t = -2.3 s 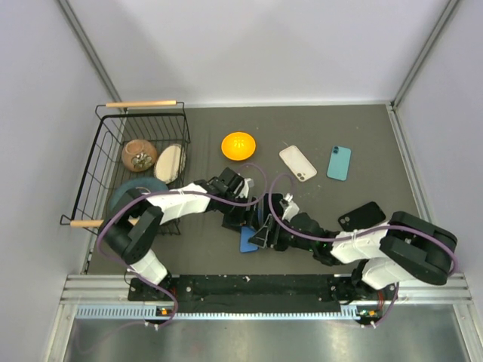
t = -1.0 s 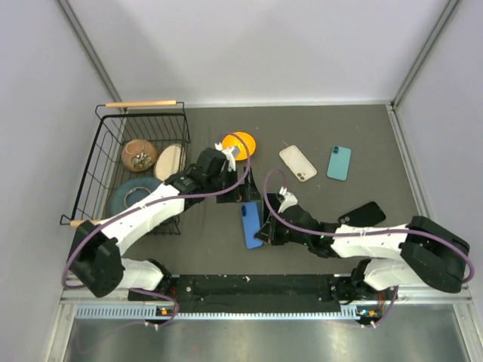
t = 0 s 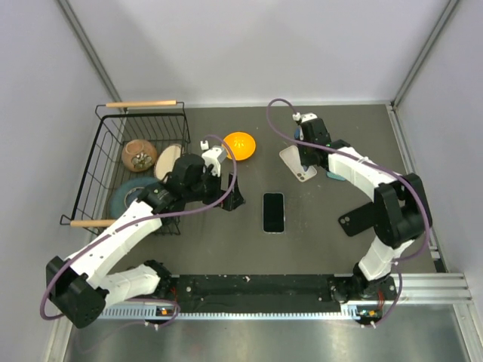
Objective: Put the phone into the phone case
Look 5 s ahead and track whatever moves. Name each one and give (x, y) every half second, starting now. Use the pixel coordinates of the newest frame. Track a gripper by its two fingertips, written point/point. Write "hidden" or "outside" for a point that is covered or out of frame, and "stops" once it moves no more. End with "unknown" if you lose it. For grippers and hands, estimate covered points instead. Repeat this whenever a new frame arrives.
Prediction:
blue phone: (301, 149) (293, 152) (288, 168) (302, 187) (318, 189) (327, 195) stops
pale pink phone case: (297, 163) (297, 164) (289, 174) (295, 192) (296, 195) (297, 195) (297, 195) (297, 192) (276, 157) (261, 178) (246, 200)
robot's left gripper: (223, 194)/(244, 201) (221, 194)/(243, 201) (220, 195)/(240, 201) (225, 183)/(242, 188) (257, 160)/(272, 169) (279, 167)/(290, 176) (281, 172)/(289, 178) (283, 175)/(283, 175) (251, 153)/(251, 153) (214, 199)/(214, 199) (212, 217)/(230, 213)
robot's right gripper: (306, 159)/(306, 159) (295, 161)/(295, 161) (290, 178)/(290, 178) (306, 198)/(306, 198) (319, 197)/(319, 197) (327, 207)/(327, 207) stops

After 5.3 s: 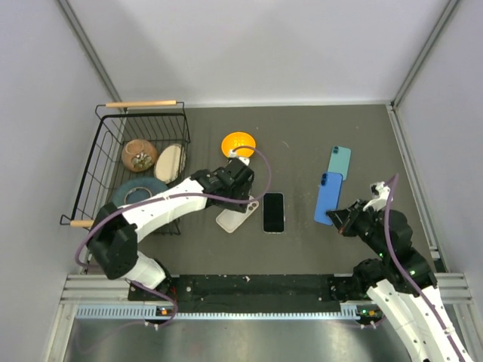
blue phone: (328, 198) (328, 199) (327, 199) (318, 203) (303, 210) (277, 208) (255, 204) (250, 207) (249, 211) stops
pale pink phone case: (237, 213) (237, 213) (237, 211) (240, 212) (244, 216) stops
robot's left gripper: (224, 203)/(241, 207) (222, 200)/(235, 207) (226, 206)/(229, 208) (229, 215)/(229, 215) (229, 225)/(251, 221) (184, 175)/(212, 167) (145, 188)/(172, 178) (144, 187)/(171, 178) (139, 188)/(166, 178) stops
robot's right gripper: (328, 211)/(328, 211) (328, 212)/(328, 212) (327, 212)/(327, 212) (322, 212)/(322, 212) (314, 216)/(314, 216) (281, 218)/(281, 218) (249, 209)/(249, 209) (252, 213)/(252, 213) (252, 218)/(252, 218) (255, 219)/(255, 219) (255, 221)/(255, 221)

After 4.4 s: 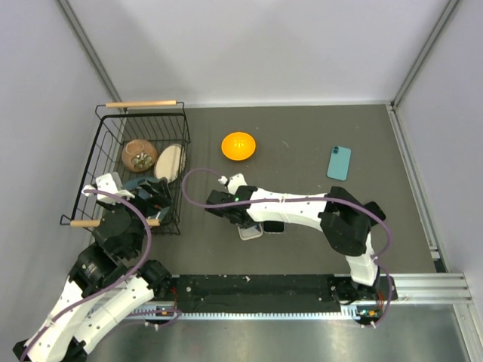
robot's left gripper: (137, 188)/(164, 178) (137, 188)/(164, 178) (138, 188)/(164, 178) (138, 188)/(165, 178) (158, 179)/(186, 175) (213, 181)/(213, 181) (226, 192)/(226, 192) (224, 204)/(224, 204) (229, 197)/(229, 197) (226, 187)/(226, 187) (222, 200)/(222, 200)
robot's right gripper: (255, 219)/(255, 219) (255, 221)/(255, 221) (249, 224)/(253, 222) (241, 224)/(248, 221) (242, 226)/(250, 223) (270, 215)/(270, 215) (266, 206)/(266, 206) (261, 204)/(261, 204) (257, 202)/(257, 202) stops

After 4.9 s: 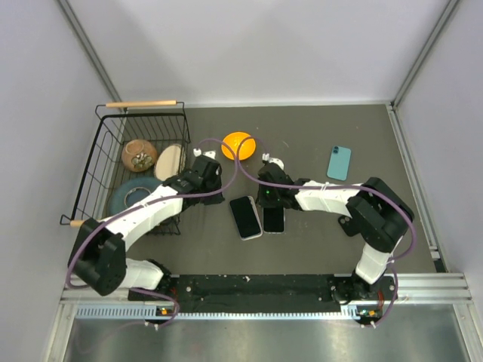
blue phone: (245, 217) (246, 217) (247, 217) (247, 217) (247, 217) (247, 217) (247, 217) (246, 217) (245, 217) (250, 213) (266, 197)
pale pink phone case: (247, 218) (247, 218) (247, 218) (247, 218) (247, 218) (247, 218) (247, 218) (246, 218) (245, 217) (250, 213) (266, 197)
robot's left gripper: (222, 199)/(222, 199) (226, 204)/(226, 204) (231, 205)/(231, 205) (224, 204)/(229, 204) (226, 208)/(234, 207) (229, 210)/(237, 209) (234, 211)/(238, 210) (235, 211)/(238, 211) (235, 211)/(237, 211) (239, 210)/(252, 208) (237, 186)/(251, 187)
robot's right gripper: (257, 202)/(257, 202) (258, 202)/(258, 202) (256, 203)/(256, 203) (257, 203)/(257, 203) (256, 210)/(259, 210) (253, 212)/(256, 212) (248, 213)/(254, 213) (247, 211)/(252, 212) (247, 212)/(248, 212) (252, 208)/(252, 208) (271, 190)/(271, 190)

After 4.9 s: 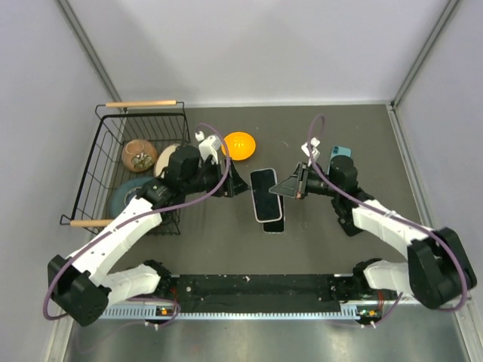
blue phone: (266, 195) (271, 209) (271, 209) (270, 197) (269, 192) (270, 197) (270, 199) (270, 199) (268, 200) (258, 203) (251, 206)
pale pink phone case: (266, 195) (271, 209) (271, 209) (270, 197) (269, 192) (270, 197) (270, 199) (270, 199) (268, 200) (258, 203) (251, 206)
robot's left gripper: (236, 186)/(250, 187) (251, 188)/(259, 191) (259, 187)/(259, 187) (256, 190)/(262, 194) (266, 198)/(267, 200) (267, 204)/(267, 205) (266, 207)/(266, 208) (266, 205)/(266, 206) (264, 209)/(264, 210) (253, 210)/(254, 210) (247, 212)/(249, 212)
robot's right gripper: (270, 190)/(270, 190) (275, 201)/(275, 201) (276, 202)/(276, 202) (275, 190)/(275, 190) (275, 185)/(275, 185) (277, 188)/(278, 185) (274, 181)/(275, 179) (278, 178)/(278, 178) (279, 183)/(279, 183) (285, 187)/(298, 185) (294, 191)/(311, 189)

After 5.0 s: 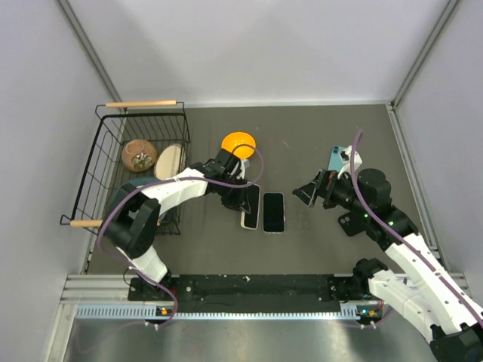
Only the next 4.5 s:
black phone case: (361, 219) (361, 219) (361, 219) (361, 219) (361, 219) (361, 219) (361, 219) (360, 217) (353, 210) (352, 216)
robot's left gripper: (247, 212)/(249, 212) (241, 210)/(247, 210) (227, 203)/(245, 204) (215, 184)/(238, 191) (206, 186)/(230, 194) stops
robot's right gripper: (294, 190)/(312, 189) (296, 187)/(316, 186) (310, 183)/(333, 187) (338, 191)/(351, 199) (341, 206)/(354, 213) (343, 191)/(361, 184) (348, 214)/(358, 200) (336, 215)/(343, 202) (332, 208)/(336, 202) (334, 210)/(341, 198)

